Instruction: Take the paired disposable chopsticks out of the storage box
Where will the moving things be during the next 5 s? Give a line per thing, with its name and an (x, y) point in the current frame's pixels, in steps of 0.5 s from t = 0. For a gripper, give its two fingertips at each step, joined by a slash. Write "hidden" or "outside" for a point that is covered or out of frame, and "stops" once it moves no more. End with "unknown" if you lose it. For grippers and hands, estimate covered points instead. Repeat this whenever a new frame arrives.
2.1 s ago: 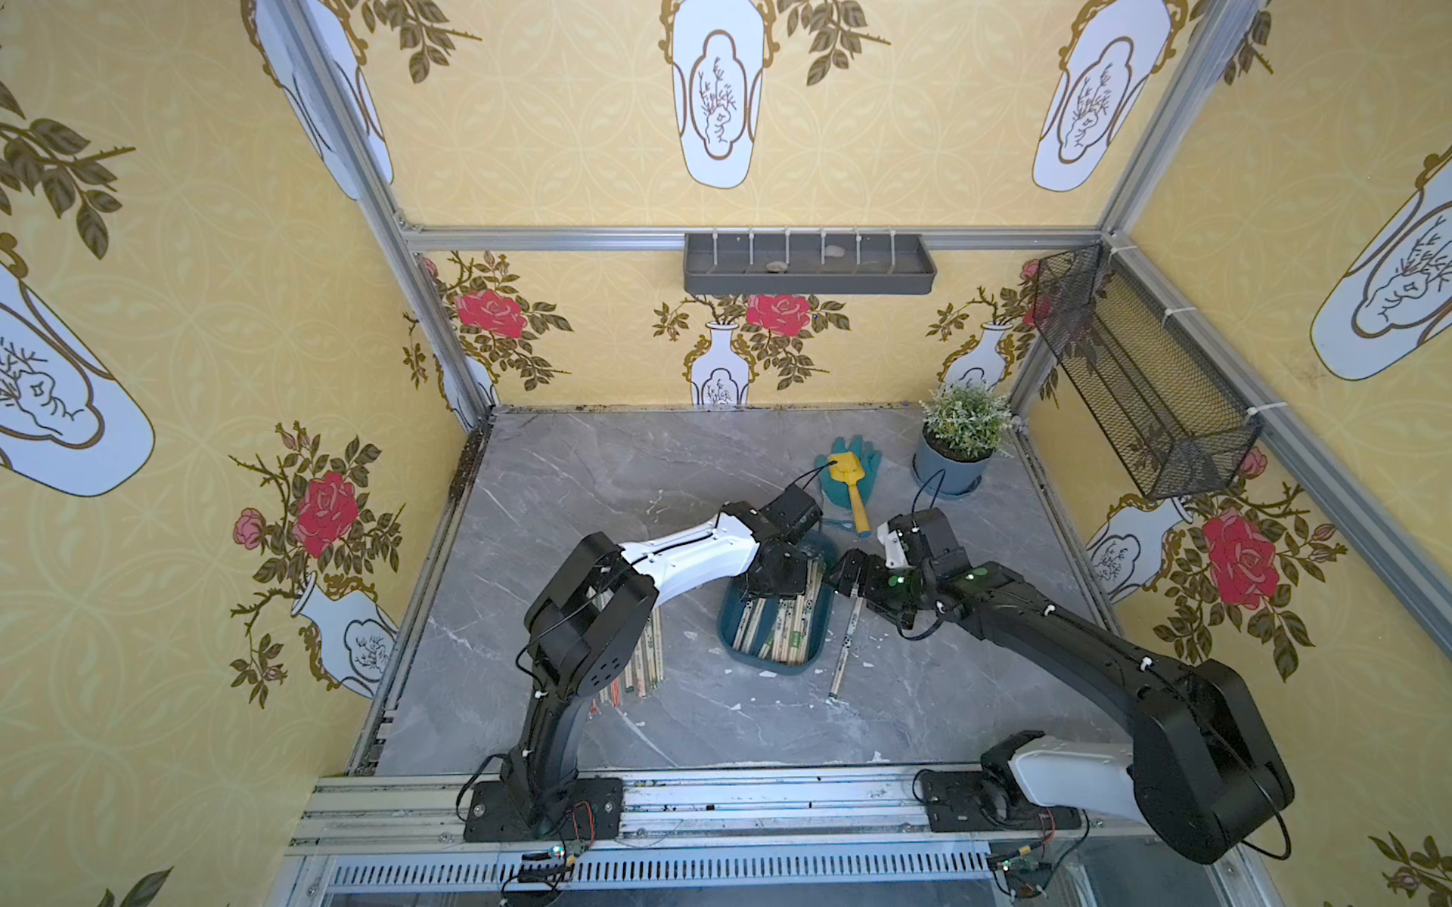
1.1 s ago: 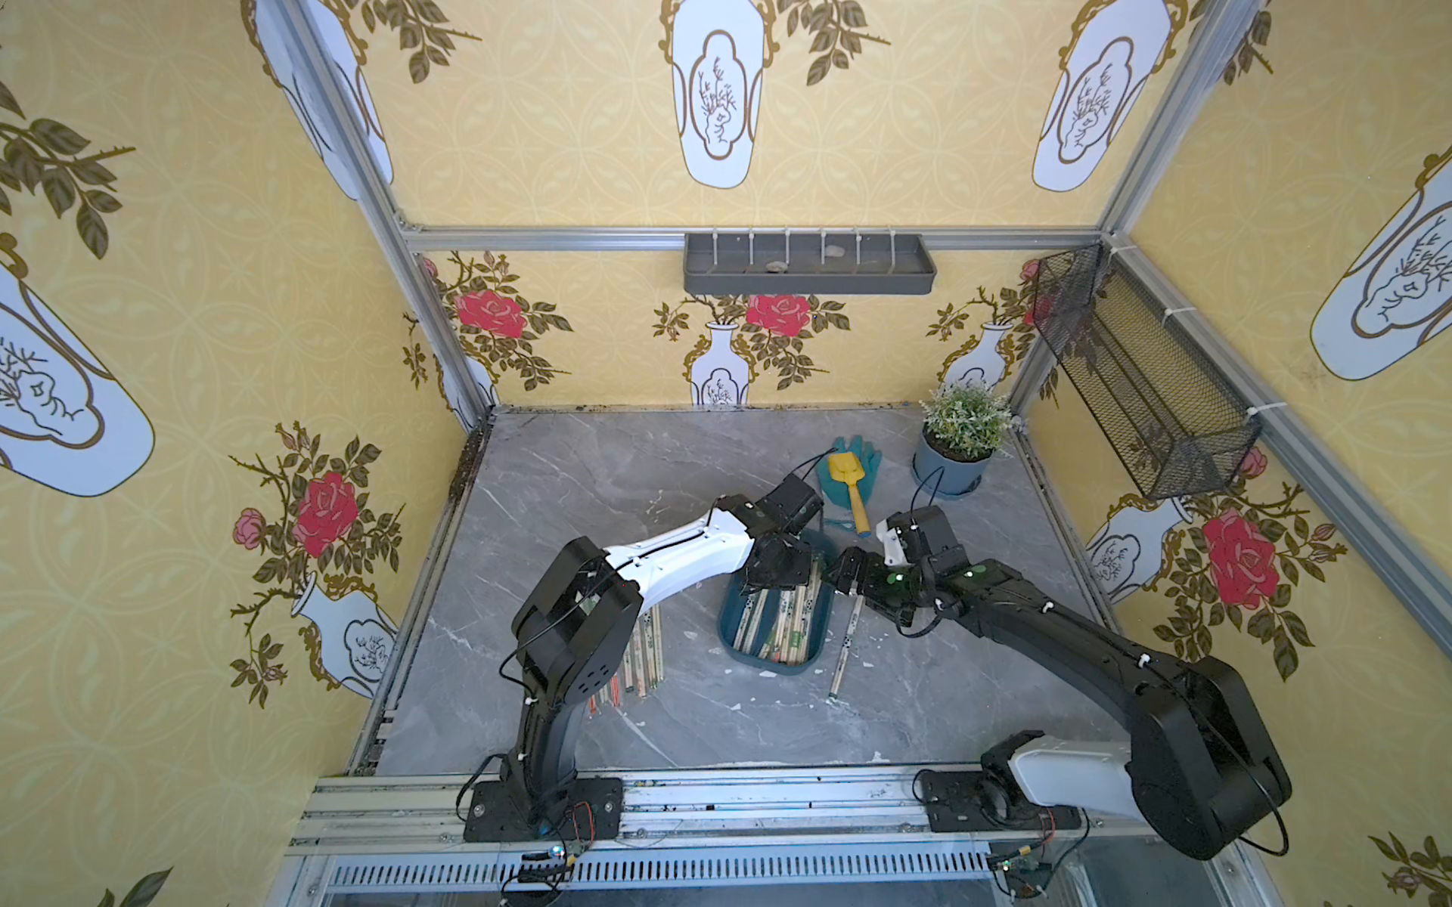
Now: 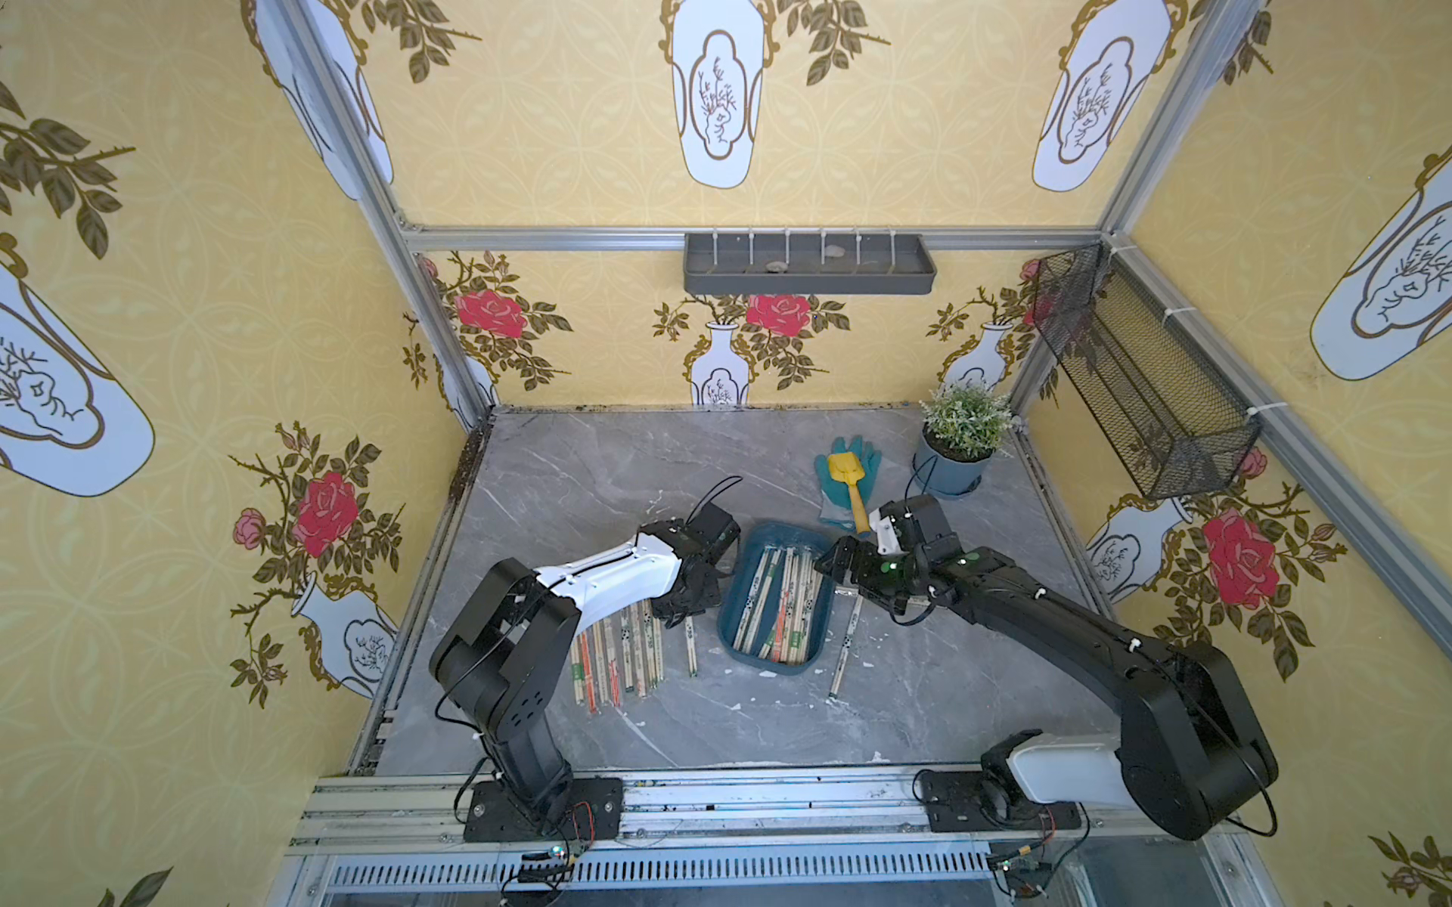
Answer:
red wrapped chopstick pair: (785, 608) (785, 608) (785, 608) (785, 608) (785, 608) (785, 608) (780, 608) (769, 606) (750, 607) (701, 629) (676, 640)
robot's left gripper: (685, 606)/(690, 605) (667, 606)/(680, 604) (681, 569)/(705, 566) (759, 557)/(781, 558) (779, 576)/(795, 578) (778, 589)/(789, 590) (774, 592)/(789, 594) (781, 589)/(785, 589) (755, 559)/(759, 559) (687, 594)/(690, 594) (668, 610)/(674, 608)

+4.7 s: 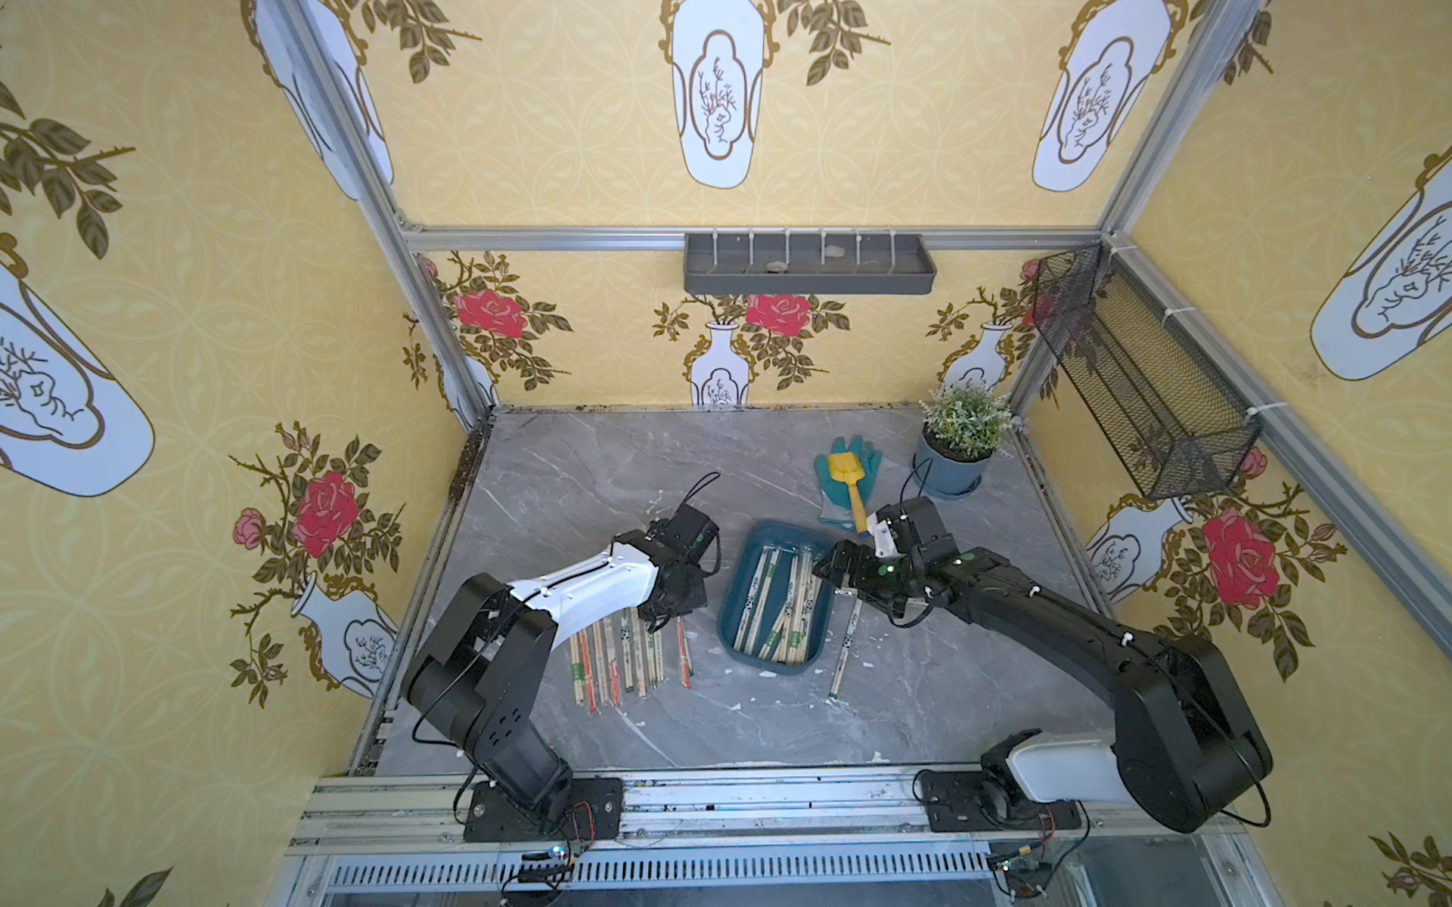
white wrapped chopstick pair: (789, 605) (789, 605) (789, 605) (789, 605) (789, 605) (789, 606) (787, 607) (785, 603) (735, 594) (694, 619) (693, 622)
robot's left gripper: (677, 604)/(680, 603) (663, 608)/(680, 603) (691, 557)/(717, 553) (770, 560)/(793, 561) (782, 576)/(798, 577) (783, 587)/(796, 588) (786, 591)/(798, 591) (791, 576)/(795, 576) (738, 552)/(742, 552) (692, 585)/(696, 584) (681, 592)/(695, 588)

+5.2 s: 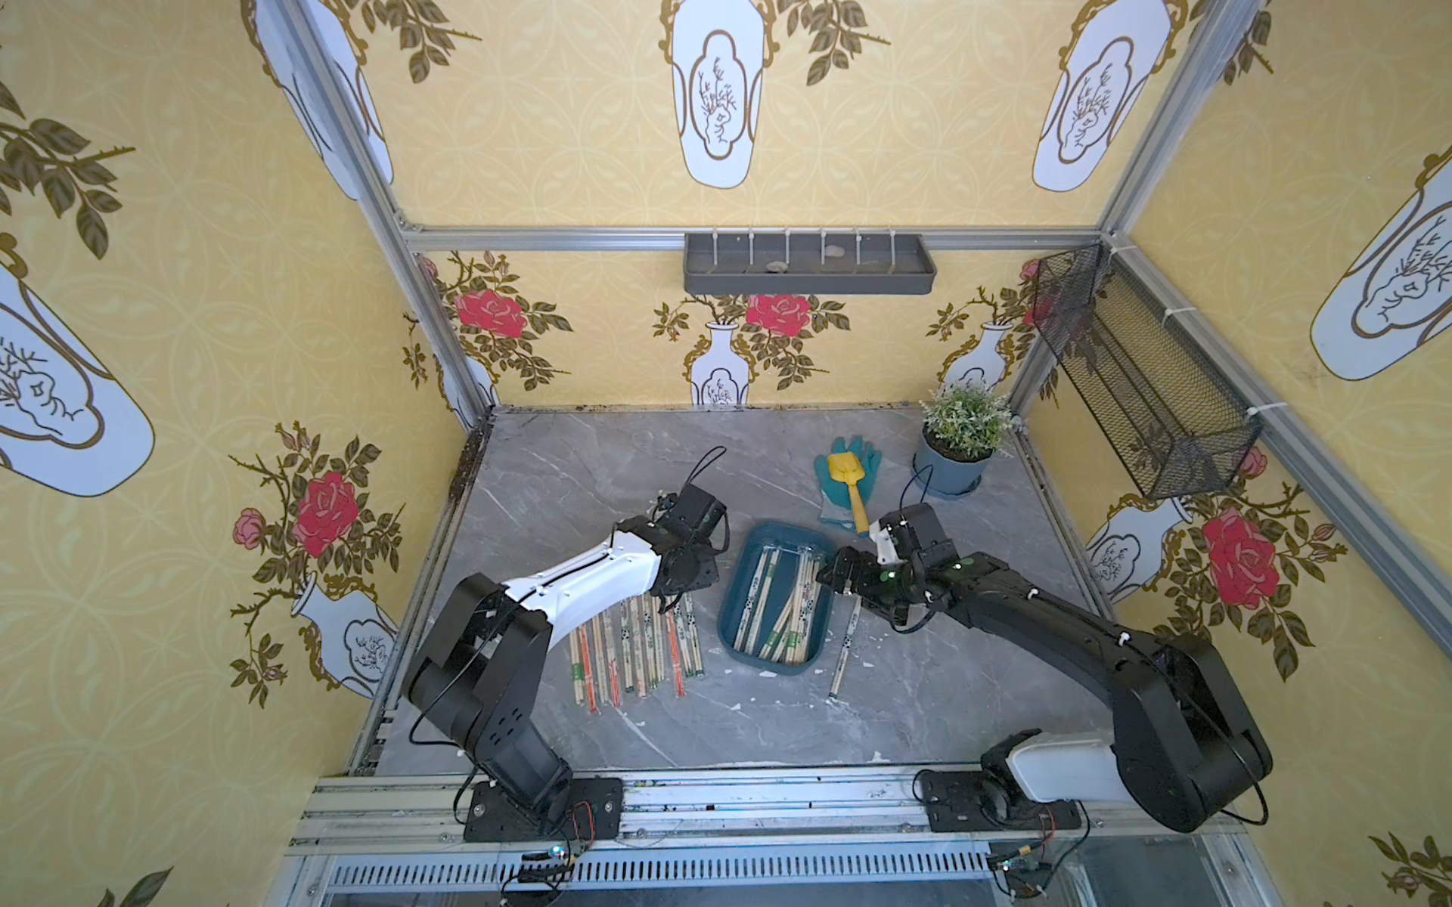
green-printed wrapped chopstick pair: (796, 608) (796, 608) (796, 608) (794, 606) (792, 605) (790, 603) (750, 609) (701, 617) stops
robot's left gripper: (683, 577)/(699, 573) (740, 551)/(759, 548) (789, 574)/(808, 574) (794, 587)/(809, 587) (795, 592)/(804, 592) (803, 580)/(807, 580) (745, 553)/(749, 552) (696, 584)/(700, 583) (685, 583)/(704, 577) (721, 542)/(744, 539) (770, 568)/(787, 569)

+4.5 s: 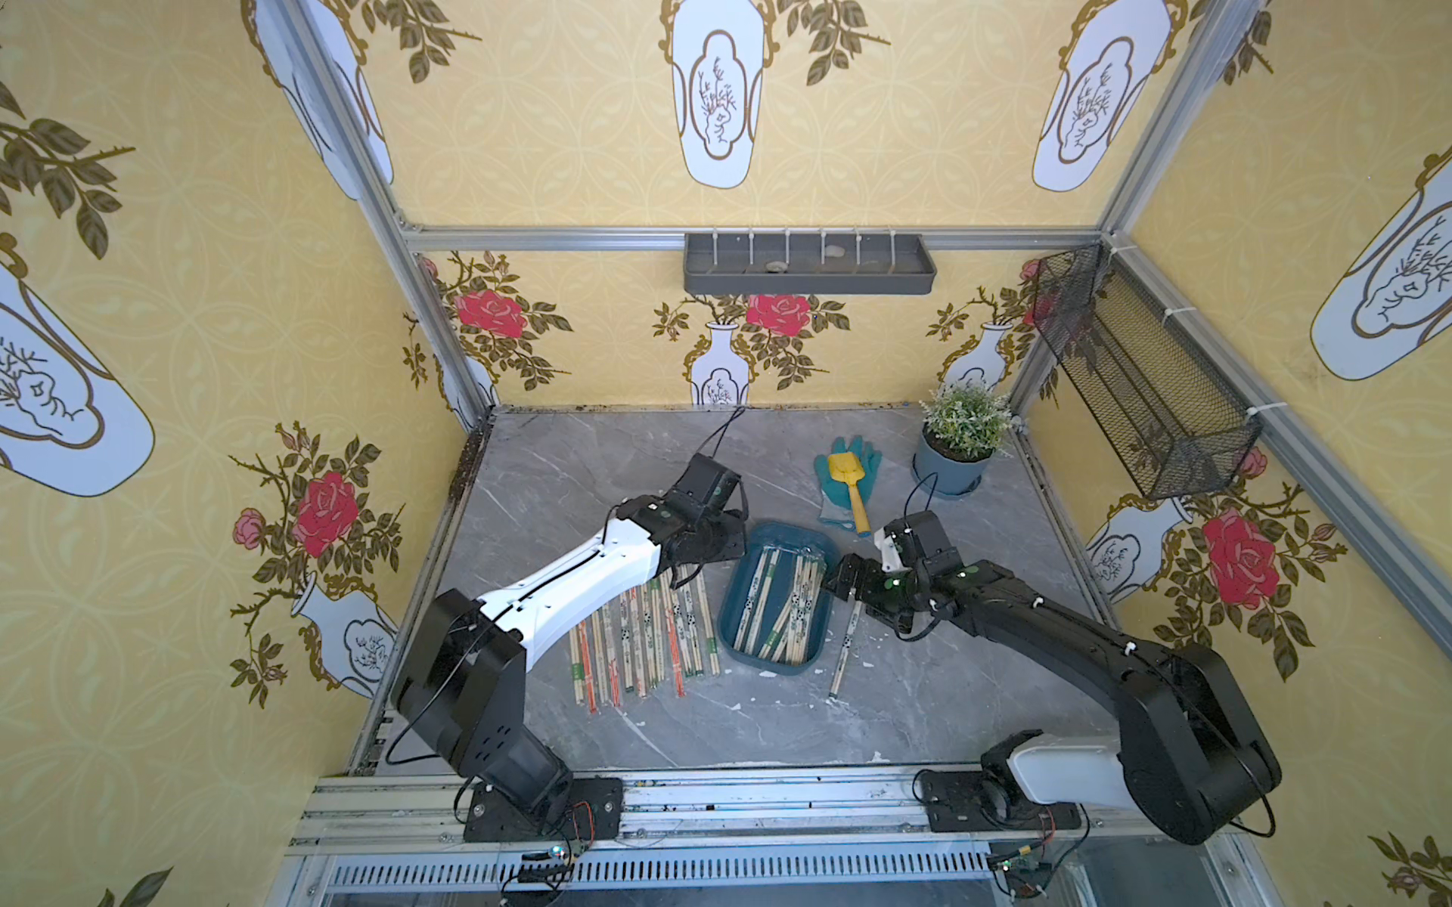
white wrapped chopstick pair: (751, 599) (751, 599) (751, 599) (751, 599) (751, 599) (751, 599) (751, 599) (752, 600) (753, 600) (717, 605) (692, 617)
robot's left gripper: (721, 542)/(744, 539) (770, 568)/(787, 569) (766, 590)/(781, 590) (765, 591)/(780, 592) (772, 590)/(773, 590) (767, 575)/(782, 577) (762, 589)/(777, 591) (775, 588)/(781, 589) (777, 582)/(779, 582) (737, 551)/(739, 551) (696, 583)/(699, 582)

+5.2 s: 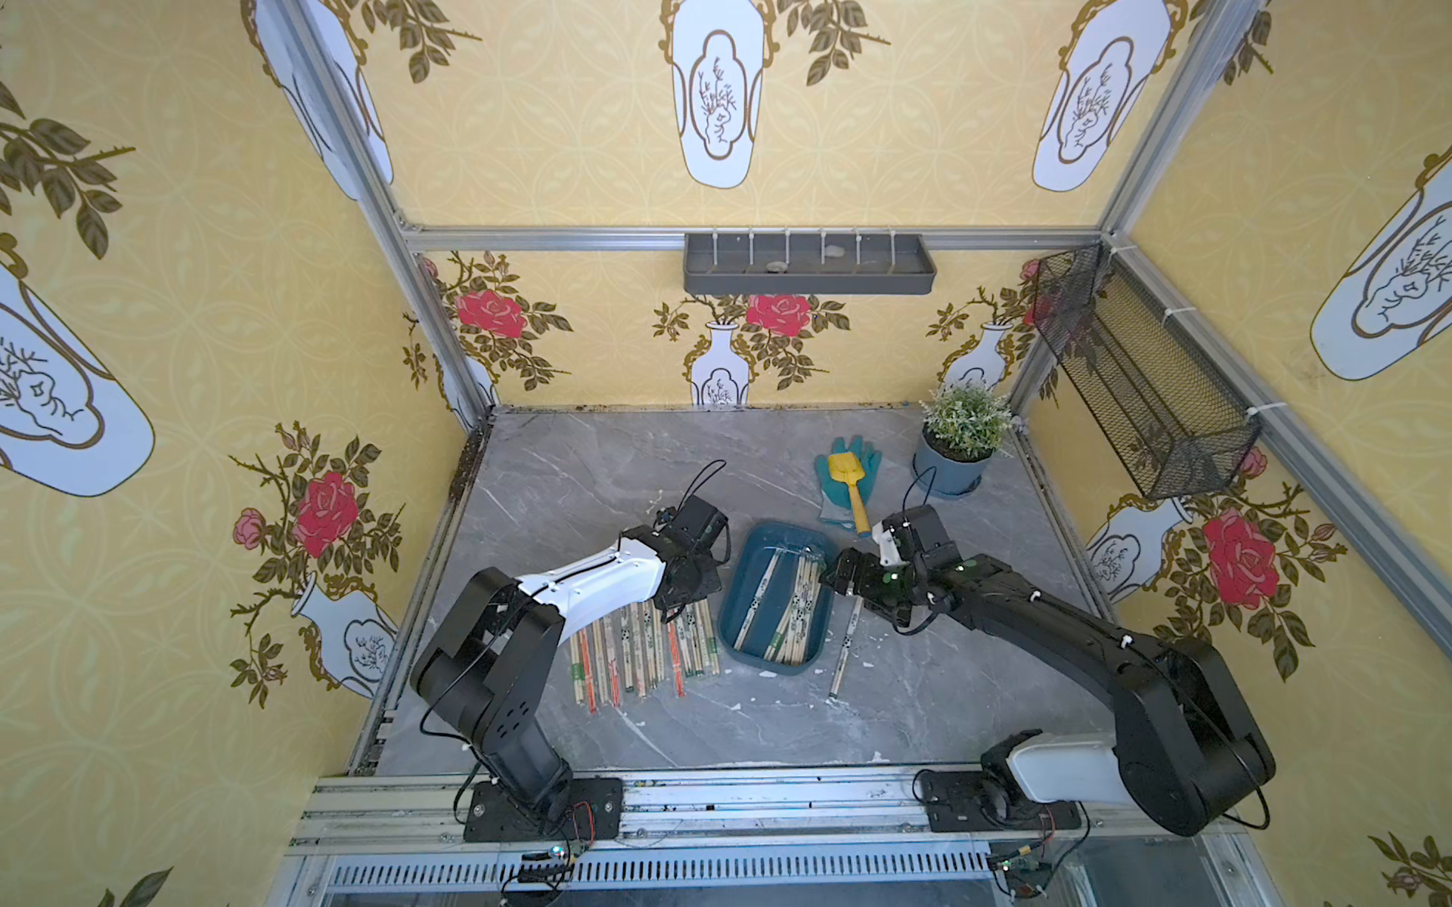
white wrapped chopstick pair: (755, 601) (755, 601) (755, 601) (755, 601) (755, 601) (757, 602) (745, 601) (661, 607) (575, 637) (558, 647) (556, 649)
robot's left gripper: (694, 589)/(696, 588) (690, 588)/(707, 582) (740, 551)/(762, 548) (758, 568)/(781, 571) (751, 585)/(774, 589) (767, 587)/(768, 587) (770, 564)/(773, 564) (664, 562)/(667, 562) (559, 607)/(562, 606) (542, 622)/(546, 620) (540, 605)/(571, 595)

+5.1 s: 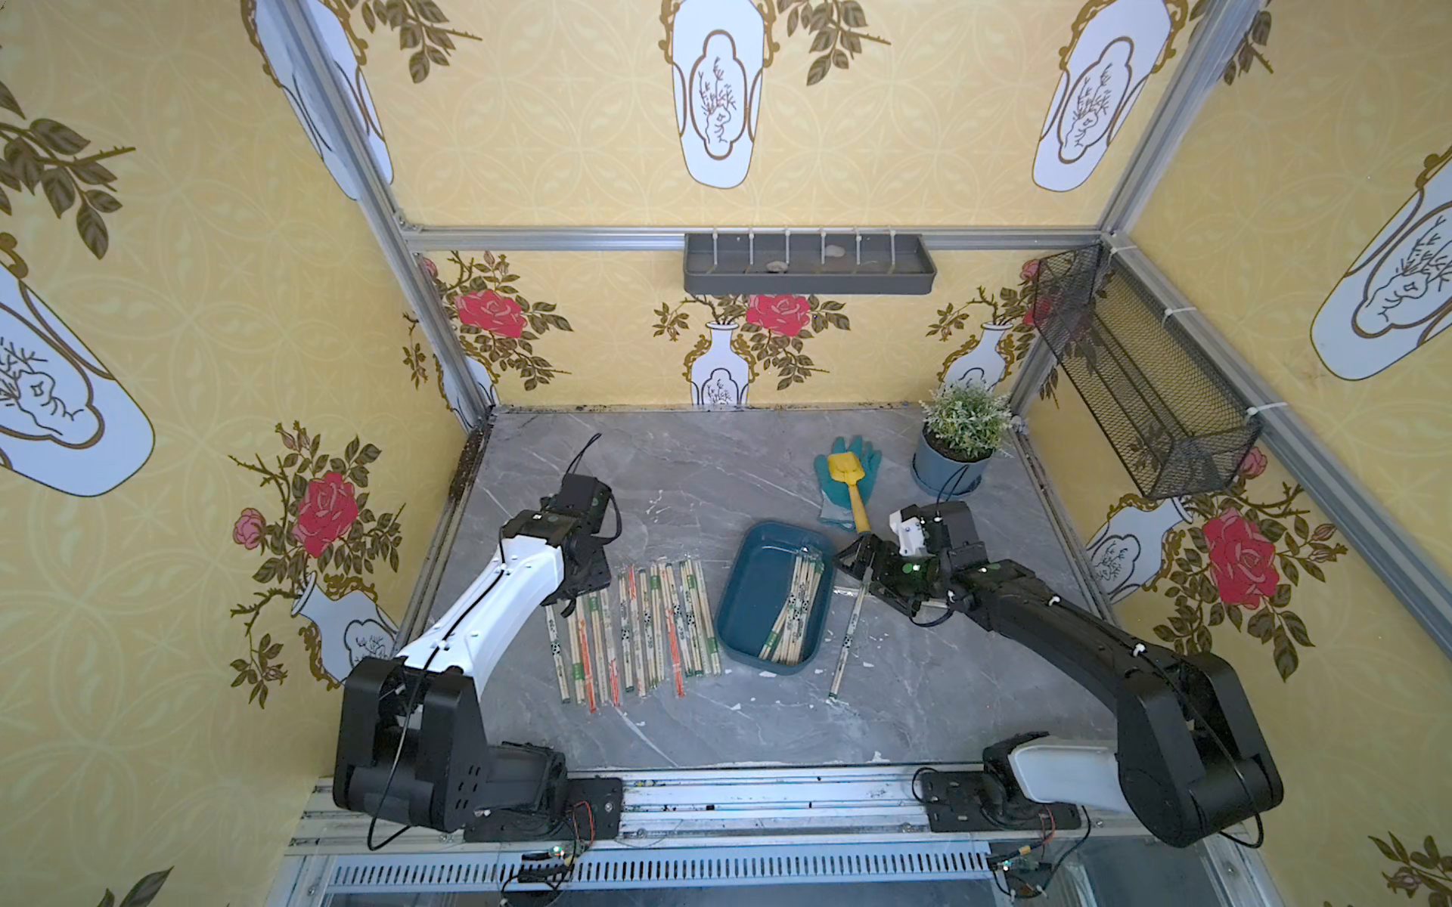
teal storage box: (774, 596) (774, 596) (774, 596) (774, 596) (772, 584) (768, 563) (765, 542) stops
pale wrapped chopstick pair: (785, 608) (785, 608) (785, 608) (785, 608) (777, 593) (764, 569) (751, 545) (758, 527) (736, 554) (712, 588) (710, 603)
robot's left gripper: (557, 589)/(590, 579) (715, 538)/(750, 536) (776, 558)/(797, 557) (787, 575)/(801, 575) (789, 580)/(799, 580) (777, 547)/(782, 546) (750, 489)/(755, 489) (759, 483)/(762, 482) (749, 455)/(752, 454) (697, 530)/(700, 529) (699, 555)/(701, 553)

